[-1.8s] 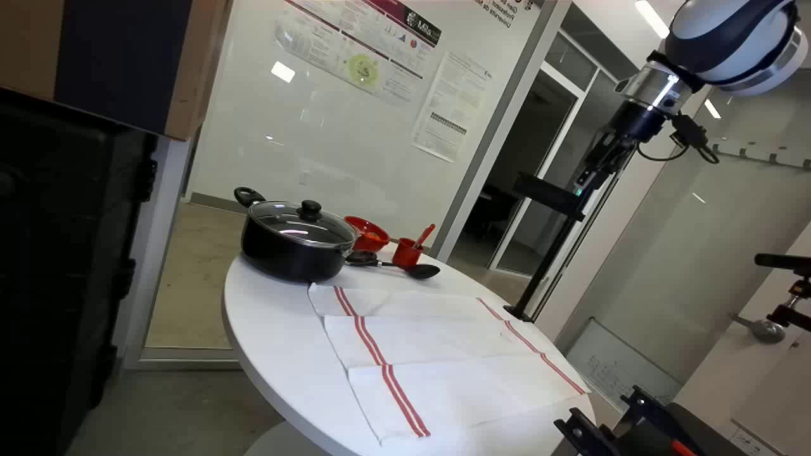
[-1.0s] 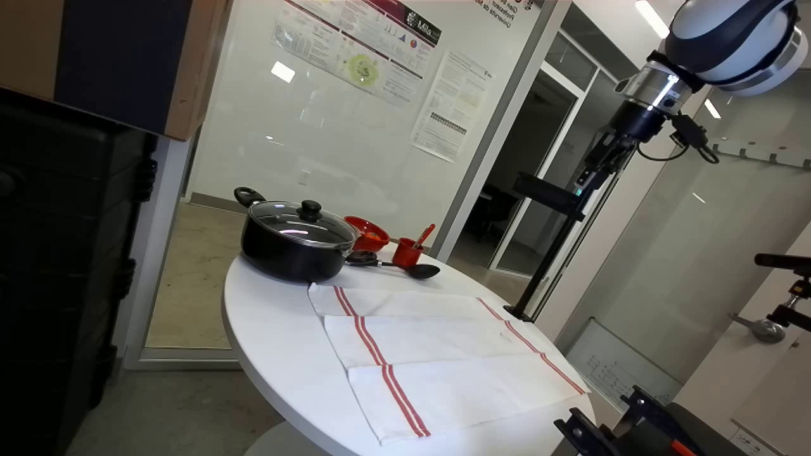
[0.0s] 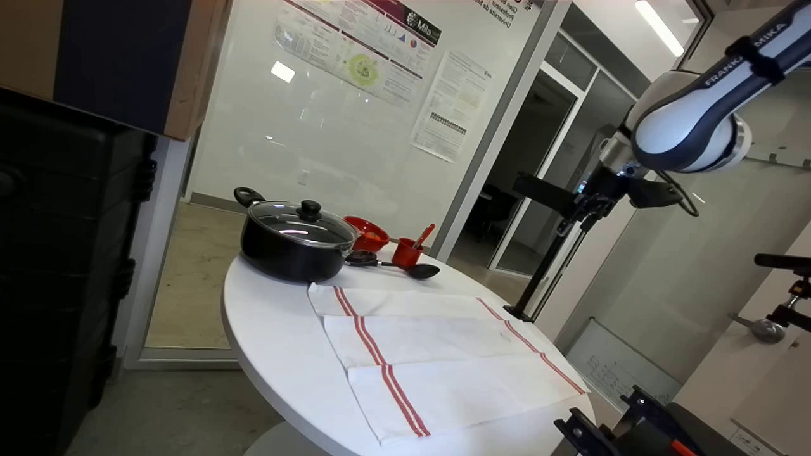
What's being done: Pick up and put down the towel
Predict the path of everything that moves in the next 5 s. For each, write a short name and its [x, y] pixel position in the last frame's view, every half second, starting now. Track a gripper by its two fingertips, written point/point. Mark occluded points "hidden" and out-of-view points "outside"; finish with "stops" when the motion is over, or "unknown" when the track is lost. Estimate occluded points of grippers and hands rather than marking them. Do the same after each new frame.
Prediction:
white towel with red stripes: [436, 356] [436, 356] [436, 356] [436, 356] [436, 356] [436, 356] [436, 356] [436, 356] [436, 355] [433, 353] [430, 339]
gripper: [582, 228]/[559, 233] [513, 238]/[492, 241] [495, 277]/[478, 283] [503, 299]/[488, 307] [497, 303]/[484, 315] [498, 314]/[479, 323] [477, 308]/[454, 314] [462, 321]/[439, 325] [459, 335]/[444, 337] [451, 330]/[450, 330] [450, 292]/[450, 292]

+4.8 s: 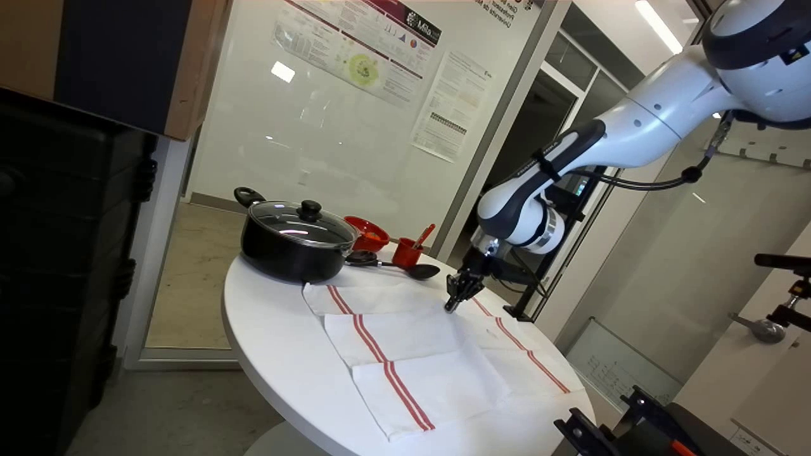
white towel with red stripes: [431, 352] [430, 320] [428, 289] [432, 281] [435, 274] [438, 268] [435, 280] [425, 293] [422, 299] [421, 303] [420, 306]
gripper: [449, 313]/[448, 313] [455, 257]/[455, 257] [462, 212]/[462, 212] [476, 191]/[476, 191] [481, 188]/[481, 188] [481, 189]/[481, 189] [477, 211]/[476, 211] [457, 242]/[457, 242] [454, 262]/[453, 262] [449, 271]/[448, 270] [451, 283]/[451, 283]

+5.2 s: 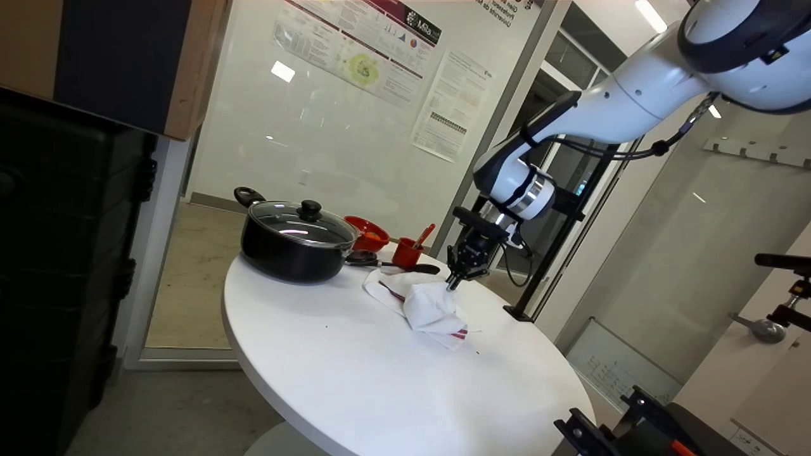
gripper: [449, 291]/[449, 291] [440, 298]/[440, 297] [450, 306]/[450, 306] [445, 299]/[445, 299] [436, 312]/[436, 312] [440, 323]/[440, 319] [443, 326]/[437, 310] [445, 322]/[428, 297] [458, 307]/[431, 281] [471, 272]/[437, 251] [474, 261]/[438, 242]

